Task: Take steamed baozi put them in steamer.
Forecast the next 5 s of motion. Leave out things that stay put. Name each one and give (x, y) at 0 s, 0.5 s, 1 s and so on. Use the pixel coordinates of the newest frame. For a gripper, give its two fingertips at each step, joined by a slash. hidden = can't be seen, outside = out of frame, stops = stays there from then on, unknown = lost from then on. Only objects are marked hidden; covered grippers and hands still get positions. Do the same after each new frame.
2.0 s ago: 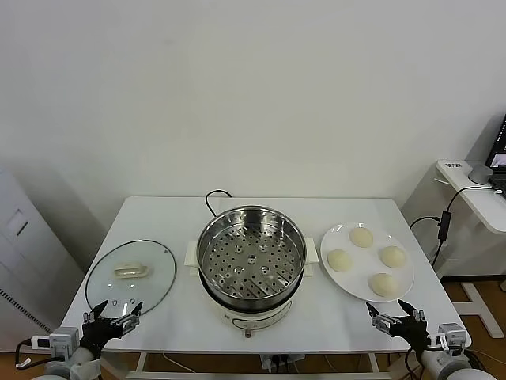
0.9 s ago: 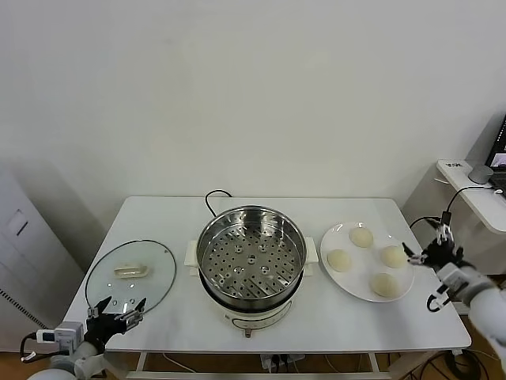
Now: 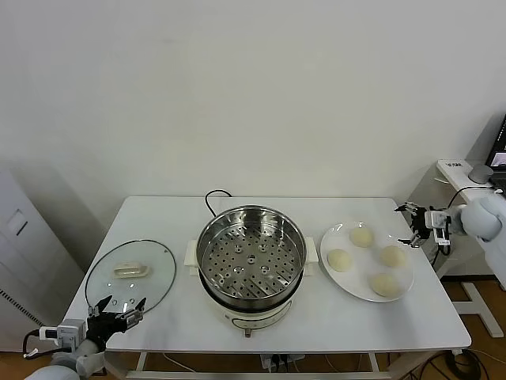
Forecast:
white steamed baozi: (361, 237) (361, 237) (362, 236) (362, 236) (364, 229) (341, 223) (301, 218) (261, 213) (253, 219) (252, 227) (251, 236)
robot's right gripper: (396, 212)/(399, 239) (375, 218)/(381, 243) (362, 224)/(368, 248) (363, 228)/(367, 245) (365, 227)/(368, 240) (340, 187)/(346, 201) (278, 177)/(291, 189) (248, 209)/(265, 215) (243, 229)/(260, 232) (245, 237)/(263, 240) (244, 226)/(273, 233)

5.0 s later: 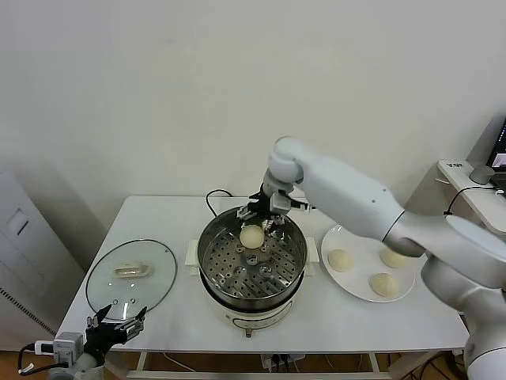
white steamed baozi: (339, 260) (339, 260) (339, 260) (339, 260) (339, 260) (339, 259) (338, 244) (334, 210) (287, 204) (246, 225) (233, 247)
robot's right gripper: (244, 226)/(273, 233) (293, 199)/(320, 215) (337, 205)/(354, 229) (343, 232)/(355, 255) (340, 245)/(350, 268) (338, 254)/(344, 270) (344, 238)/(349, 252) (335, 201)/(339, 217) (283, 199)/(285, 215) (248, 224)/(248, 241) (237, 244)/(236, 261)

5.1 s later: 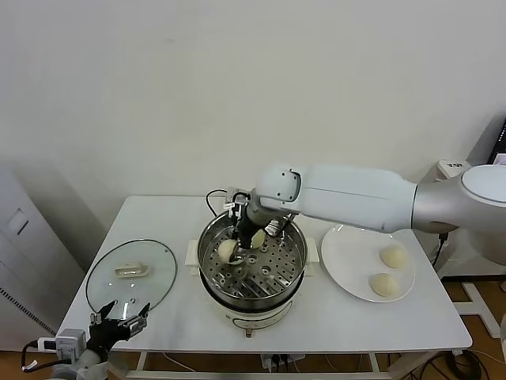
white steamed baozi: (384, 284) (384, 284) (384, 284) (384, 284) (384, 284) (384, 284) (384, 284) (384, 284) (364, 242) (316, 215) (264, 236)
robot's right gripper: (236, 247)/(235, 264) (235, 245)/(232, 271) (273, 218)/(275, 246) (351, 221)/(360, 249) (386, 247)/(399, 274) (385, 261)/(399, 287) (380, 273)/(392, 294) (383, 277)/(391, 291) (372, 238)/(382, 252) (307, 205)/(321, 217) (253, 235)/(272, 241)

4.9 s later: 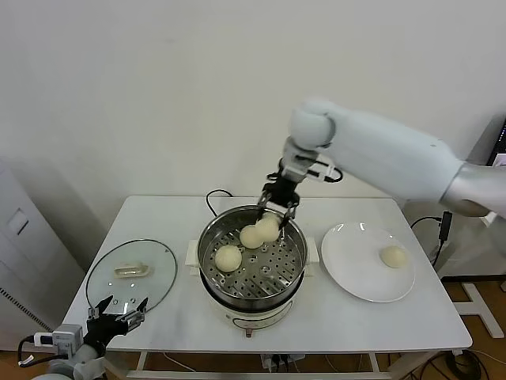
white steamed baozi: (268, 229) (247, 267) (247, 273) (248, 279) (249, 285) stops
white steamed baozi: (393, 256) (393, 256) (393, 256) (393, 256) (393, 256) (393, 256) (393, 256) (393, 256) (392, 256) (394, 249) (383, 225)
robot's right gripper: (260, 226)/(278, 234) (239, 267)/(259, 268) (242, 283)/(262, 281) (238, 282)/(271, 278) (274, 222)/(305, 234) (354, 202)/(377, 222) (386, 223)/(403, 245) (391, 238)/(406, 262) (391, 246)/(401, 266) (393, 249)/(399, 262) (388, 216)/(394, 230)

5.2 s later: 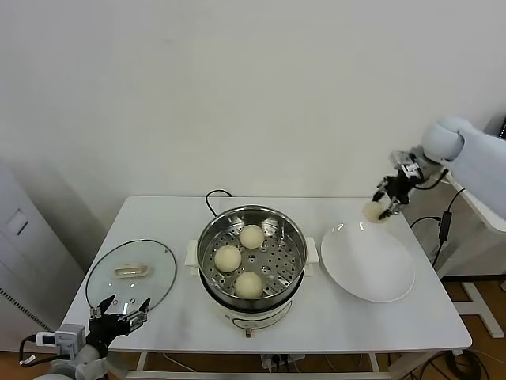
white steamed baozi: (376, 211) (323, 211) (293, 236) (278, 253) (276, 259) stops
robot's left gripper: (114, 298)/(147, 300) (114, 299)/(148, 300) (114, 299)/(148, 300) (113, 299)/(147, 300) (112, 300)/(146, 301) (110, 298)/(144, 299) (112, 294)/(146, 295) (109, 293)/(143, 293) (93, 282)/(129, 289) (89, 265)/(114, 282) (114, 264)/(124, 282)
robot's right gripper: (376, 205)/(382, 220) (326, 206)/(330, 221) (290, 230)/(292, 246) (281, 246)/(281, 262) (280, 247)/(279, 270) (283, 217)/(278, 243) (316, 181)/(302, 201) (354, 169)/(332, 181) (385, 202)/(360, 205) (393, 226)/(368, 226) (389, 237)/(365, 237)

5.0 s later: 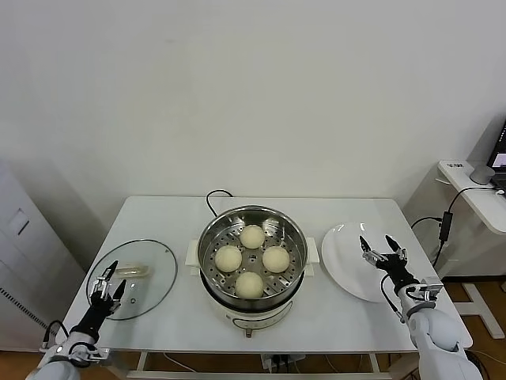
glass lid with cream handle: (131, 279) (132, 279) (132, 278) (124, 267) (124, 250) (136, 229) (163, 224) (200, 229) (228, 234) (244, 242) (251, 249)
robot's left gripper: (114, 264)/(124, 282) (123, 253)/(128, 271) (127, 248)/(131, 263) (127, 252)/(128, 256) (114, 230)/(115, 231) (119, 204)/(120, 206) (158, 195)/(159, 197) (193, 203)/(194, 204) (225, 206)/(225, 208) (243, 214)/(243, 215) (251, 223)/(251, 224)

